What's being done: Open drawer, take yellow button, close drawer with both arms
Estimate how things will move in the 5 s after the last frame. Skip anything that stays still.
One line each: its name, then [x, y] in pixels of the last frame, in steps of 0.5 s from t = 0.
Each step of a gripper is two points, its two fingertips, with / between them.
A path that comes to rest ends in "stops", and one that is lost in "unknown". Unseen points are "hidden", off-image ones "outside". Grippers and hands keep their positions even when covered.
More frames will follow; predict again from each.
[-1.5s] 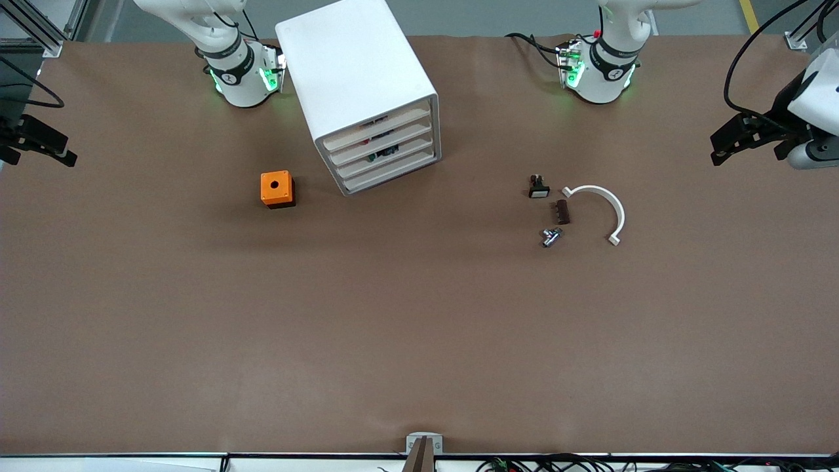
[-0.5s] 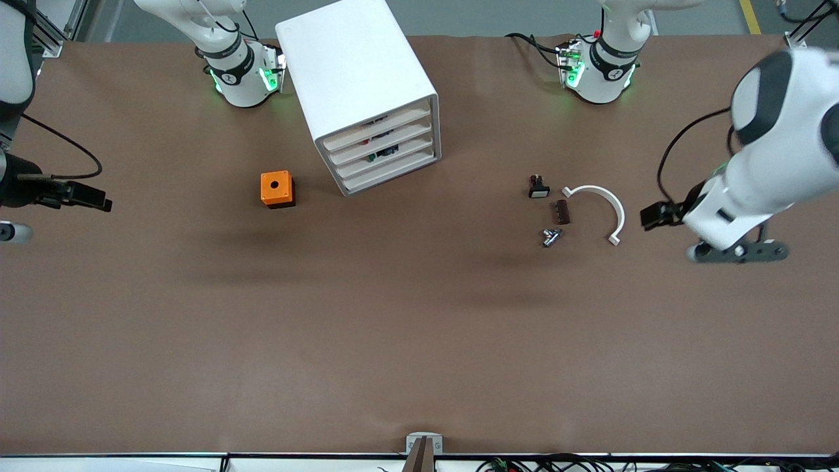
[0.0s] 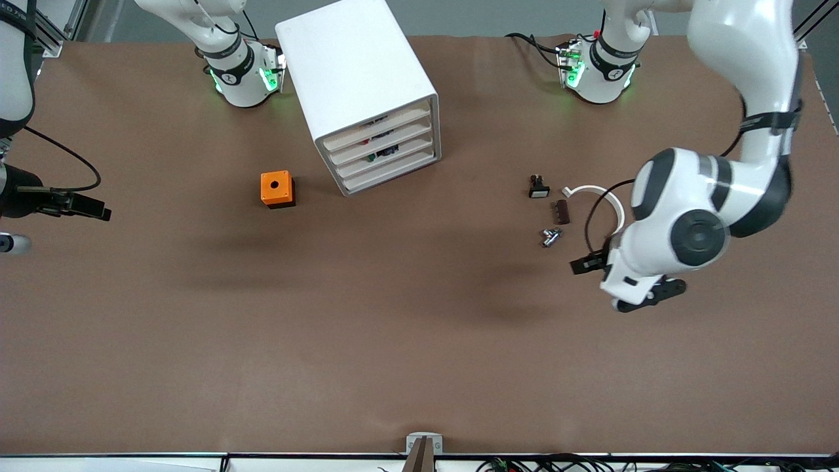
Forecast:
white cabinet drawer: [361, 81] [361, 81] [361, 81] [361, 81] [361, 81] [361, 81] [361, 81] [365, 91] [376, 118] [387, 145] [389, 152]
robot's left gripper: [581, 264]/[620, 251] [509, 258]/[539, 234] [456, 244]/[474, 212] [435, 232]/[441, 195] [412, 209]/[407, 175] [393, 165]/[387, 138] [384, 145]/[380, 125] [380, 129]/[378, 120] [386, 142]/[385, 138] [409, 188]/[409, 183] [418, 218]/[417, 198]
robot's right gripper: [62, 212]/[107, 215] [73, 210]/[115, 218] [108, 209]/[150, 222] [133, 205]/[173, 223] [160, 201]/[199, 221] [188, 197]/[227, 220] [202, 196]/[239, 220] [202, 196]/[239, 220] [216, 201]/[252, 225] [256, 191]/[289, 218] [336, 177]/[364, 206]

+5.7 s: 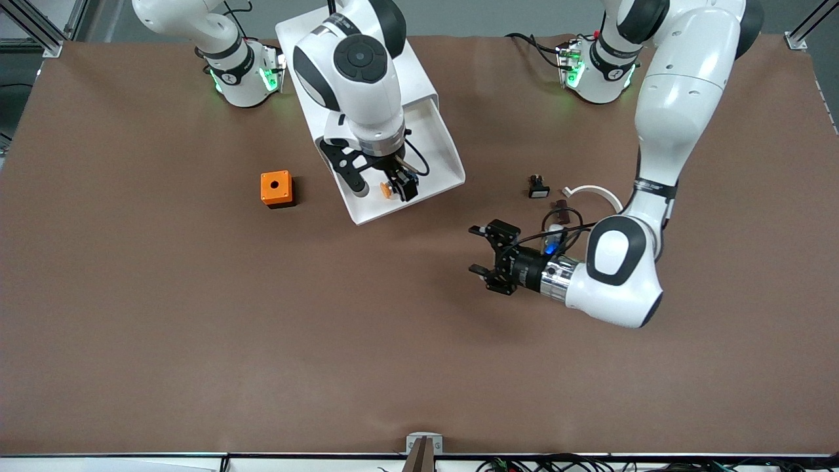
white cabinet drawer: [391, 155] [391, 155] [391, 155] [391, 155] [391, 155] [391, 155] [391, 155] [391, 155] [384, 146] [374, 120] [364, 90]
yellow button with dark body: [399, 185] [399, 185] [399, 185] [399, 185] [396, 182] [343, 201] [231, 243] [105, 282] [88, 303] [100, 309] [111, 311]
robot's left gripper: [471, 266]/[470, 230] [519, 273]/[522, 234] [551, 269]/[564, 232] [578, 277]/[595, 243] [543, 283]/[565, 252] [535, 277]/[568, 259] [475, 257]/[511, 246] [429, 229]/[467, 220] [405, 209]/[442, 199] [380, 178]/[416, 168] [366, 154]/[401, 144]
robot's right gripper: [380, 167]/[404, 197] [392, 172]/[414, 200] [393, 173]/[413, 199] [390, 172]/[410, 197] [395, 177]/[405, 190] [360, 183]/[373, 195] [235, 238]/[251, 247] [99, 277]/[115, 281] [91, 301]/[107, 301] [97, 308]/[112, 307] [108, 310]/[123, 309]

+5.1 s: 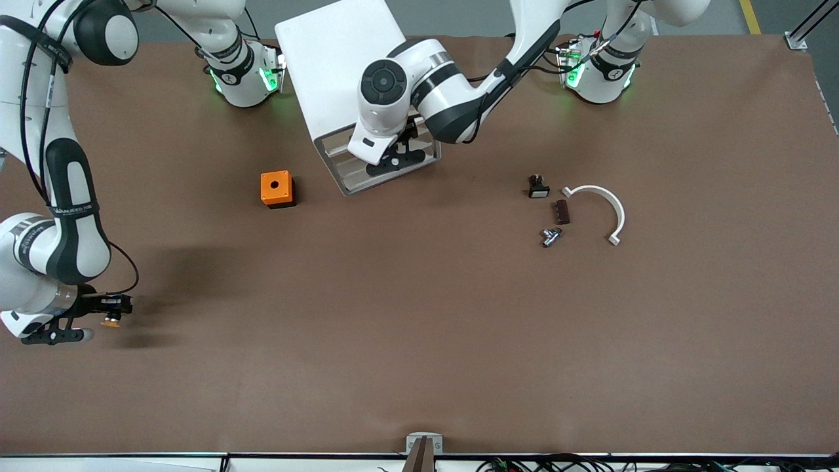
robot's left gripper: [365, 151]/[400, 141] [365, 155]/[400, 144] [411, 218]/[446, 203] [490, 268]/[526, 249] [571, 272]/[613, 254] [646, 241]/[697, 228] [662, 215]/[716, 202] [674, 197]/[731, 187] [713, 159]/[773, 156] [710, 154]/[770, 153] [707, 155]/[766, 154]
robot's right gripper: [111, 310]/[126, 309] [116, 313]/[132, 311] [111, 315]/[137, 312] [98, 322]/[134, 318] [108, 315]/[144, 314] [103, 299]/[141, 302] [66, 261]/[110, 265] [45, 244]/[92, 248] [29, 232]/[78, 236] [7, 199]/[59, 203] [24, 178]/[74, 181]

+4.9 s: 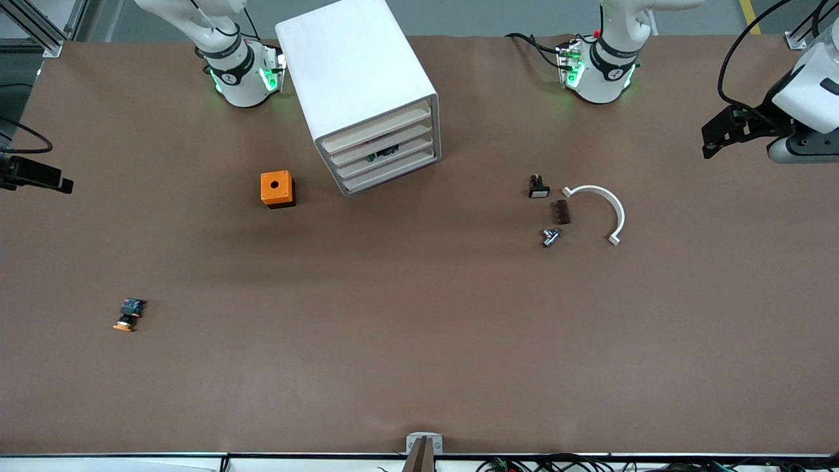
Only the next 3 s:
robot's left gripper: [707, 155]/[766, 154] [708, 157]/[767, 156] [710, 158]/[770, 156] [708, 158]/[767, 157] [692, 156]/[751, 157] [685, 159]/[740, 162] [692, 160]/[748, 162]
robot's right gripper: [19, 184]/[70, 187] [31, 160]/[81, 162] [18, 144]/[73, 146] [8, 147]/[64, 148] [9, 146]/[65, 147] [9, 146]/[65, 147] [16, 147]/[71, 148]

